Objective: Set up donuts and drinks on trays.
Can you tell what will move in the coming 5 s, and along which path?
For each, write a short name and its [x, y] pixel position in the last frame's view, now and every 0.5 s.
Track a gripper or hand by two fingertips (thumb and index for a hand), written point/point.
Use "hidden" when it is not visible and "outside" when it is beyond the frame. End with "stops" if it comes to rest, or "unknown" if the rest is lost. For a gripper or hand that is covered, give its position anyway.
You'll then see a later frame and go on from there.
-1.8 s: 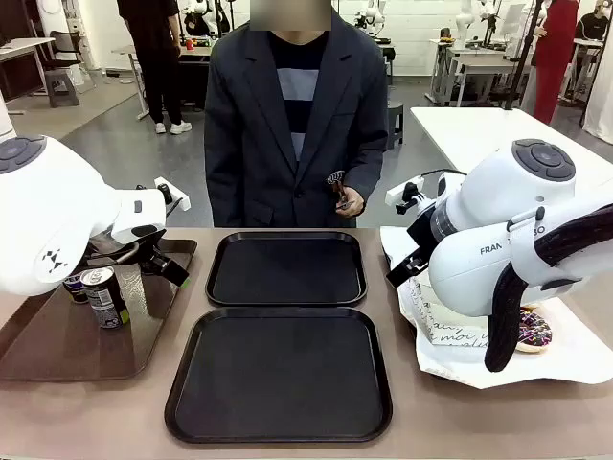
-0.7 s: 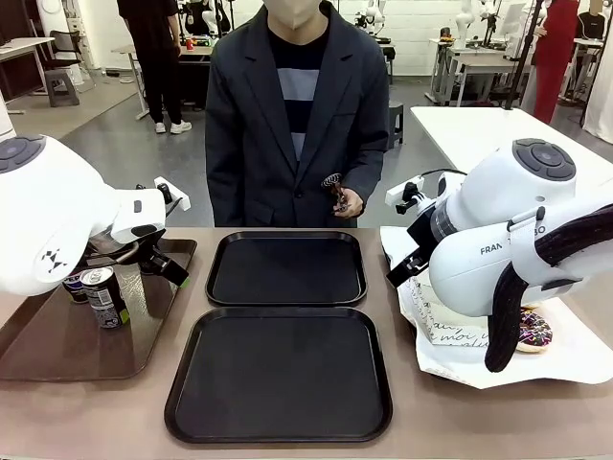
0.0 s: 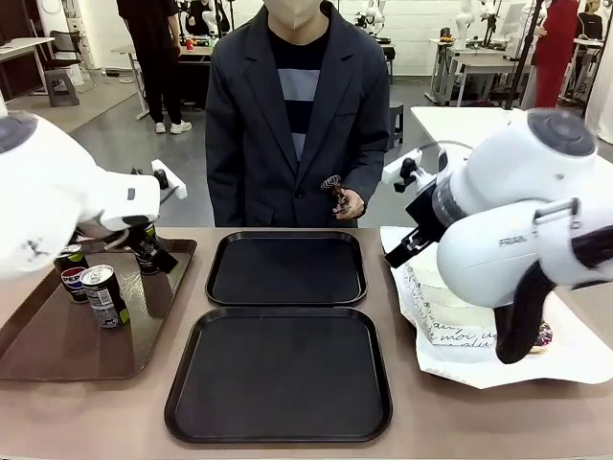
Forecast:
yellow glazed donut: hidden [492, 259] [492, 259] [492, 259] [492, 259] [492, 259] [492, 259] [492, 259] [492, 259] [490, 247] [495, 207]
metal tongs: [337, 194] [336, 195] [336, 193] [335, 192] [339, 190] [342, 189] [386, 192] [486, 201] [535, 216] [539, 207] [523, 190]
hand on the left: outside outside outside outside outside outside outside outside outside [281, 194]/[278, 201] [354, 218]/[350, 227]
hand on the right: [337, 199]/[334, 211] [335, 199]/[331, 213] [335, 199]/[332, 212] [338, 197]/[334, 212] [341, 197]/[337, 212] [345, 196]/[340, 212] [390, 194]/[388, 210] [490, 190]/[498, 207] [536, 205]/[547, 224] [542, 194]/[552, 212] [527, 180]/[533, 196]
robot's left gripper: [173, 267]/[143, 241] [135, 263]/[107, 233] [144, 264]/[116, 235] [105, 238]/[88, 247] [34, 206]/[30, 236] outside outside outside outside [63, 201]/[28, 210] [103, 247]/[56, 241]
robot's right gripper: [423, 235]/[391, 260] [465, 244]/[431, 270] [457, 247]/[423, 266] [525, 263]/[516, 238] [582, 267]/[588, 223] [603, 279]/[607, 236] stops

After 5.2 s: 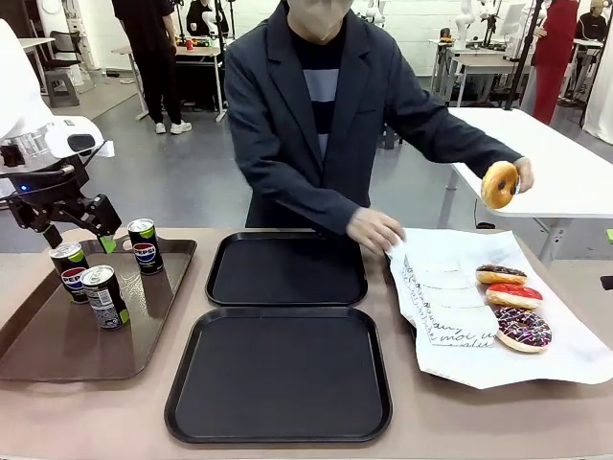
yellow glazed donut: [499, 185] [464, 168] [342, 164] [295, 200] [285, 209] [326, 306] [335, 375] [338, 386] stops
white paper box with script: [436, 265] [420, 253] [284, 226] [283, 225] [284, 224] [323, 326] [336, 386] [337, 395] stops
black Pepsi can: [105, 297] [105, 297] [105, 297] [105, 297] [105, 297] [108, 298] [99, 301] [55, 283] [27, 272] [64, 287] [155, 325]
metal tongs: [512, 183] [474, 177] [380, 178] [346, 192] [344, 185] [359, 172] [364, 172] [361, 172] [352, 184] [345, 179] [349, 179]
hand on the left: [403, 235]/[398, 243] [396, 237]/[397, 254] [265, 205]/[266, 223] [264, 203]/[263, 218] [263, 205]/[263, 218] [295, 300]/[297, 329] [307, 358]/[297, 399] [262, 231]/[256, 250] outside outside outside
hand on the right: [515, 177]/[519, 192] [473, 182]/[471, 195] [392, 173]/[395, 190] [358, 182]/[355, 197] [355, 181]/[357, 199] [360, 177]/[359, 195] [360, 175]/[358, 192] [355, 180]/[347, 197] [337, 180]/[337, 198] [330, 178]/[331, 196] [342, 180]/[340, 199]
robot's left gripper: [109, 249]/[61, 245] [110, 250]/[62, 245] [110, 275]/[58, 272] [114, 280]/[63, 279] [127, 286]/[79, 288] [114, 289]/[104, 289] [108, 292]/[95, 292] [80, 276]/[44, 273] [45, 261]/[6, 257] [68, 271]/[31, 267] [179, 322]/[148, 312]

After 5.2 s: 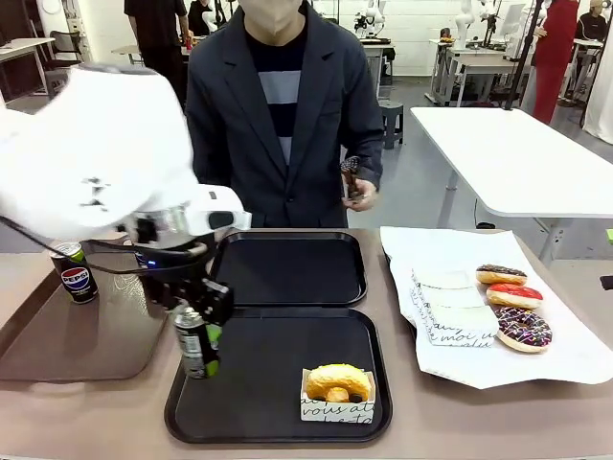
chocolate glazed donut: [501, 276] [501, 276] [501, 276] [500, 271] [499, 262] [480, 235] [461, 209] [411, 184] [325, 173] [283, 205] [278, 207]
white paper box with script: [443, 285] [443, 285] [443, 285] [443, 285] [443, 285] [438, 281] [432, 278] [384, 260] [291, 227] [282, 225] [282, 222]
black Pepsi can: [196, 343] [232, 345] [241, 346] stops
metal tongs: [351, 179] [470, 193] [531, 218] [548, 225] [544, 216] [511, 208] [477, 201] [430, 192] [369, 187] [337, 198] [341, 181]
hand on the left: outside outside outside outside outside outside outside [364, 241]/[364, 261] [274, 206]/[269, 225] [264, 199]/[262, 215] [261, 198]/[261, 214]
hand on the right: [349, 182]/[346, 200] [470, 184]/[481, 199] [533, 202]/[545, 222] [551, 205]/[562, 226] [548, 195]/[557, 215] [511, 197]/[517, 214] [475, 198]/[477, 213] [429, 193]/[430, 207] [376, 184]/[376, 198] [351, 189]/[344, 202] [352, 185]/[350, 200]
robot's left gripper: [211, 335]/[182, 324] [253, 342]/[226, 331] [259, 343]/[233, 330] [266, 341]/[226, 322] [258, 330]/[214, 309] [229, 320]/[183, 298] [213, 318]/[166, 296] [214, 318]/[167, 296] [135, 251]/[81, 250] [79, 255]/[20, 254] [80, 253]/[21, 253]

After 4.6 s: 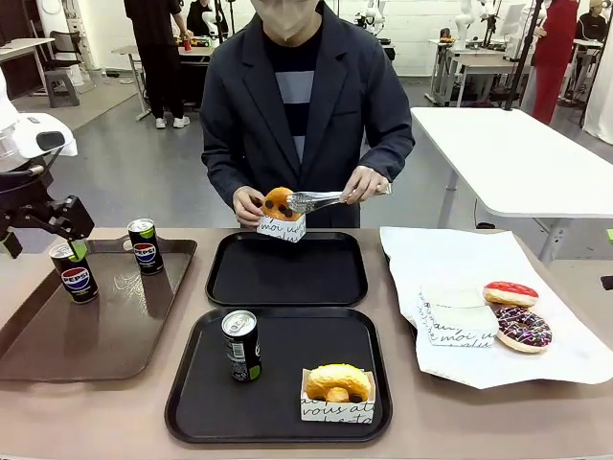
chocolate glazed donut: [282, 207] [277, 207] [313, 245] [334, 269] stops
white paper box with script: [282, 225] [282, 221] [314, 257] [333, 279] stops
metal tongs: [336, 197] [342, 176] [357, 174] [368, 172] [367, 176] [358, 179] [358, 176] [409, 189] [487, 214] [556, 240] [551, 242]
hand on the left: [265, 199]/[263, 215] [260, 197]/[261, 214] [292, 238]/[295, 254] [300, 241]/[301, 255] [281, 208]/[278, 221] outside outside outside outside outside outside
hand on the right: [349, 188]/[343, 201] [353, 184]/[351, 200] [356, 180]/[354, 197] [357, 176]/[353, 194] [351, 177]/[347, 194] [340, 180]/[341, 195] [343, 178]/[345, 194] [402, 184]/[414, 199] [488, 197]/[509, 214] [560, 213]/[578, 241] [556, 213]/[573, 238]
robot's left gripper: [80, 254]/[21, 254] [80, 253]/[22, 253] [100, 231]/[46, 236] [89, 215]/[37, 222] [77, 234]/[24, 241] [77, 239]/[25, 246] [82, 235]/[31, 242] [92, 243]/[43, 249] [95, 255]/[46, 261] [95, 260]/[47, 266] [91, 268]/[54, 273]

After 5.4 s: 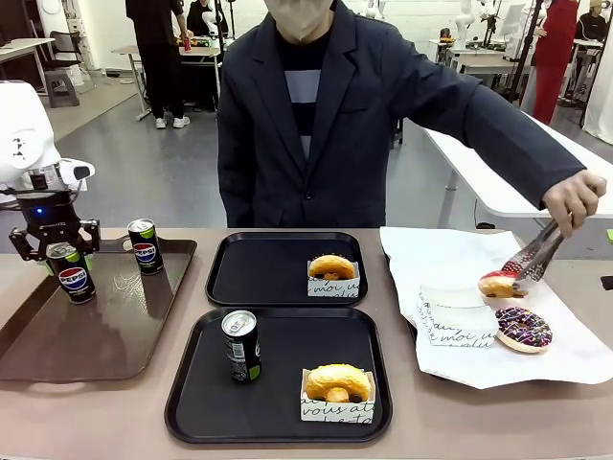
red glazed donut: [505, 285] [484, 244] [464, 204] [436, 183] [406, 167] [377, 152] [308, 182] [290, 191] [302, 232] [318, 284] [331, 326]
white paper box with script: [452, 304] [452, 304] [452, 304] [419, 278] [379, 247] [338, 215] [297, 210] [291, 206] [304, 245] [320, 295] [333, 335]
black Pepsi can: [71, 273] [56, 261] [41, 250] [78, 251] [127, 256] [176, 261] [191, 264] [200, 263] [168, 259] [125, 255] [89, 252]
metal tongs: [546, 244] hidden hidden hidden hidden [398, 170] [352, 183] [338, 176] [348, 170] [362, 165] [371, 160]
hand on the left: outside outside [407, 234]/[403, 242] [384, 223]/[381, 233] [354, 209]/[353, 222] [325, 194]/[325, 210] [281, 193]/[280, 206] [270, 191]/[270, 200] [278, 222]/[275, 236] [290, 260]/[281, 282] [288, 270]/[276, 293]
hand on the right: [553, 213]/[568, 236] [510, 206]/[520, 224] [466, 200]/[472, 213] [443, 192]/[447, 204] [423, 183]/[427, 196] [404, 175]/[407, 188] [369, 173]/[367, 188] [356, 172]/[358, 187] [359, 172]/[365, 186] [365, 172]/[373, 185] [368, 173]/[376, 185]
robot's left gripper: [78, 271]/[68, 273] [75, 246]/[42, 249] [57, 241]/[21, 243] [77, 228]/[42, 229] [139, 226]/[109, 223] [198, 258]/[171, 252] [208, 265]/[184, 259] [211, 265]/[187, 259] [232, 261]/[211, 252] [101, 253]/[78, 241] [105, 256]/[82, 244]

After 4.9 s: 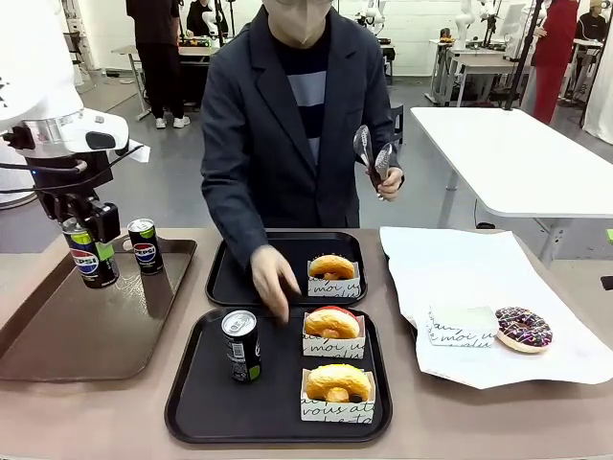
chocolate donut with colorful sprinkles: [523, 329] [523, 329] [523, 329] [523, 329] [523, 329] [523, 329] [523, 329] [523, 329] [523, 329] [513, 321] [498, 310]
white paper box with script: [463, 326] [463, 326] [463, 326] [463, 326] [463, 326] [453, 316] [408, 266] [362, 216] [299, 190] [278, 188] [275, 194]
black Pepsi can: [90, 252] [87, 252] [89, 253] [106, 257] [144, 254] [183, 251] [191, 256] [199, 261] [128, 256] [61, 268] [62, 268]
metal tongs: [374, 161] [358, 158] [339, 155] [346, 156] [380, 159] [412, 172] [435, 196] [457, 220] [486, 258] [498, 279] [492, 276]
hand on the left: [299, 291]/[285, 319] [254, 208]/[248, 215] outside outside [293, 190]/[293, 200] [398, 236]/[392, 248] [367, 214]/[363, 228] [336, 193]/[334, 208] [285, 179]/[280, 195] [269, 175]/[261, 192] [266, 178]/[257, 195]
hand on the right: [370, 172]/[379, 185] [357, 172]/[360, 185] [332, 168]/[340, 183] [337, 167]/[346, 183] [365, 171]/[375, 183] [392, 178]/[403, 190] [410, 194]/[423, 206] [427, 210]/[443, 223] [454, 234]/[470, 249] [470, 249]/[486, 255] [466, 247]/[480, 254]
robot's left gripper: [106, 256]/[83, 244] [102, 256]/[79, 244] [102, 256]/[79, 244] [120, 262]/[98, 251] [152, 257]/[132, 246] [198, 253]/[179, 243] [223, 253]/[205, 244] [223, 266]/[207, 256] [141, 257]/[122, 246] [77, 268]/[56, 257] [76, 269]/[55, 258]

